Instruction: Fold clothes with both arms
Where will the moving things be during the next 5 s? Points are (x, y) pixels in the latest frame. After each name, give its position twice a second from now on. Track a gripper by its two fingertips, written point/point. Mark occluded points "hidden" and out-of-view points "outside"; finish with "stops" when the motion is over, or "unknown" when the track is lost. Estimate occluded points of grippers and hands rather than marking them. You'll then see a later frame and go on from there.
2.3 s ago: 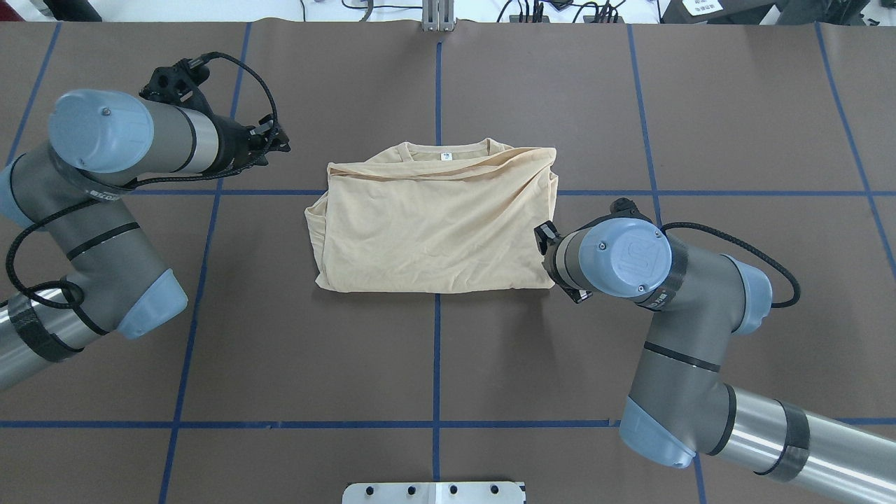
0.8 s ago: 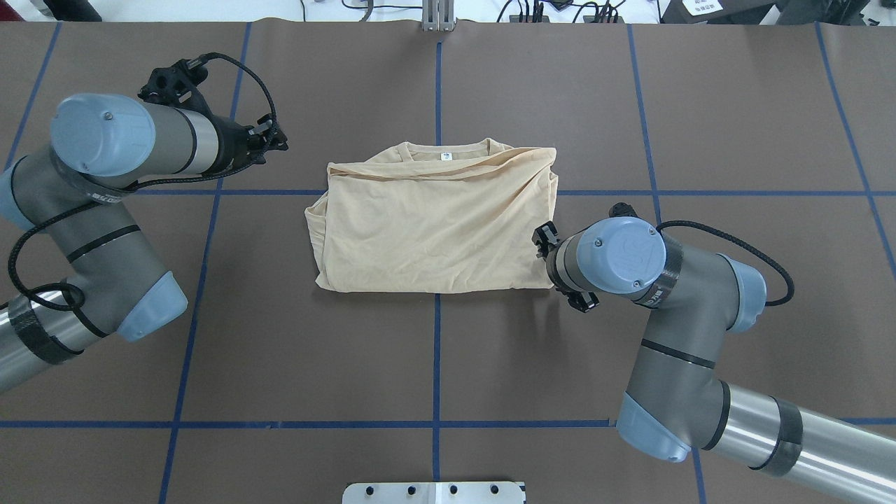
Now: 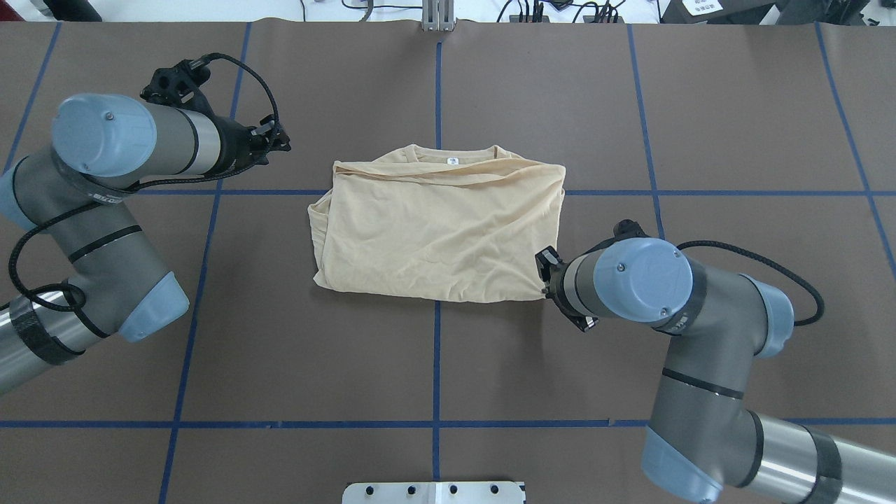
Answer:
cream T-shirt: (438, 227) (469, 282) (504, 344) (504, 344) (504, 344) (504, 344) (501, 342) (485, 327) (449, 289) (433, 258) (433, 258)
robot's left gripper: (267, 157)/(288, 144) (279, 158)/(300, 145) (298, 179)/(319, 164) (332, 255)/(355, 240) (346, 319)/(370, 306) (354, 338)/(376, 326) (371, 328)/(373, 327) (357, 276)/(358, 275) (364, 190)/(364, 190) (345, 147)/(364, 144) (302, 157)/(330, 153)
robot's right gripper: (548, 293)/(549, 295) (551, 398)/(552, 400) (548, 478)/(557, 487) (533, 419)/(579, 468) (557, 275)/(598, 325) (564, 230)/(603, 279) (567, 230)/(606, 278) (569, 230)/(608, 278) (577, 229)/(615, 277) (568, 221)/(606, 269) (514, 223)/(544, 271)

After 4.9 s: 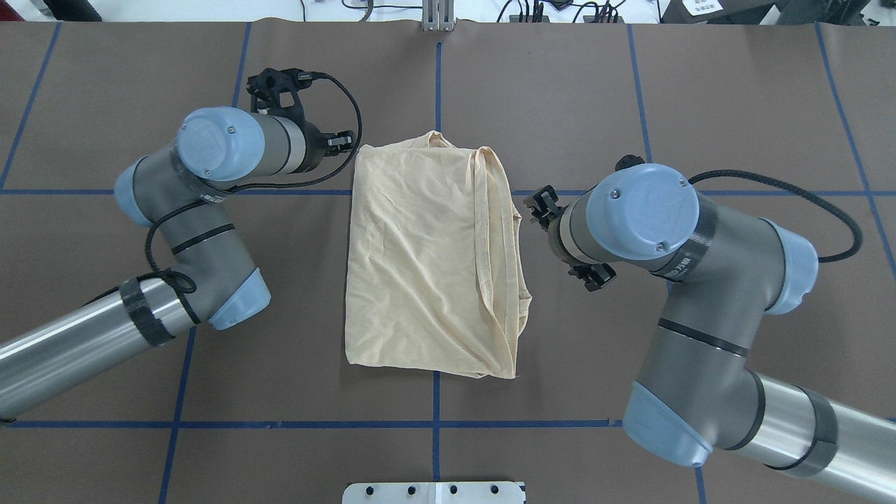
robot's left gripper: (309, 155)/(337, 151) (281, 164)/(310, 159) (280, 165)/(310, 161) (281, 165)/(310, 160) (283, 166)/(312, 161) (284, 167)/(313, 161) (284, 167)/(313, 161) (285, 167)/(314, 161) (288, 173)/(317, 164) (311, 231)/(334, 211) (334, 319)/(355, 297)
robot's right gripper: (521, 221)/(553, 269) (491, 257)/(518, 304) (477, 305)/(505, 351) (477, 315)/(505, 361) (479, 314)/(508, 360) (483, 322)/(512, 368) (485, 328)/(510, 368) (494, 346)/(496, 350) (494, 345)/(495, 347) (500, 343)/(501, 345) (501, 344)/(502, 346)

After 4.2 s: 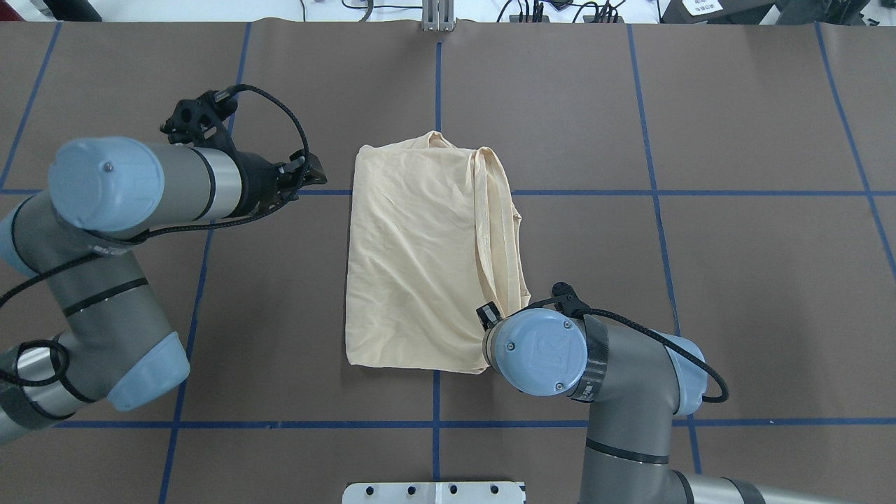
cream T-shirt: (433, 258) (433, 258) (433, 258) (433, 258) (433, 258) (433, 258) (432, 259) (429, 276) (427, 281) (426, 270) (425, 258)
robot's left gripper: (296, 192)/(322, 177) (322, 266)/(344, 245) (337, 347)/(358, 326) (341, 363)/(362, 343) (351, 370)/(370, 353) (360, 364)/(365, 359) (361, 365)/(361, 364) (368, 398)/(369, 397) (360, 329)/(360, 328) (349, 261)/(350, 261) (346, 216)/(346, 215)
robot's right gripper: (497, 344)/(498, 346) (502, 343)/(503, 346) (501, 344)/(502, 346) (499, 343)/(500, 345) (499, 343)/(500, 345) (500, 343)/(501, 345) (502, 343)/(503, 345) (517, 349)/(519, 351) (508, 296)/(509, 299) (494, 246)/(495, 248) (484, 215)/(485, 217)

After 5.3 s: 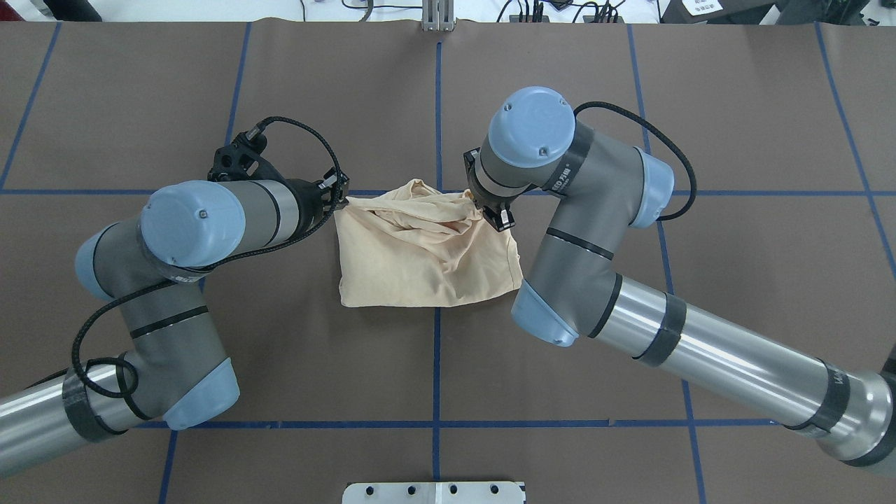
robot's left gripper: (336, 182)/(337, 181) (303, 156)/(330, 133) (293, 167)/(327, 145) (206, 194)/(253, 186) (28, 167)/(79, 186) outside outside outside outside outside outside
robot's right gripper: (473, 183)/(476, 190) (473, 113)/(493, 148) (515, 104)/(545, 145) (641, 113)/(687, 140) (832, 116)/(890, 127) outside outside outside outside outside outside

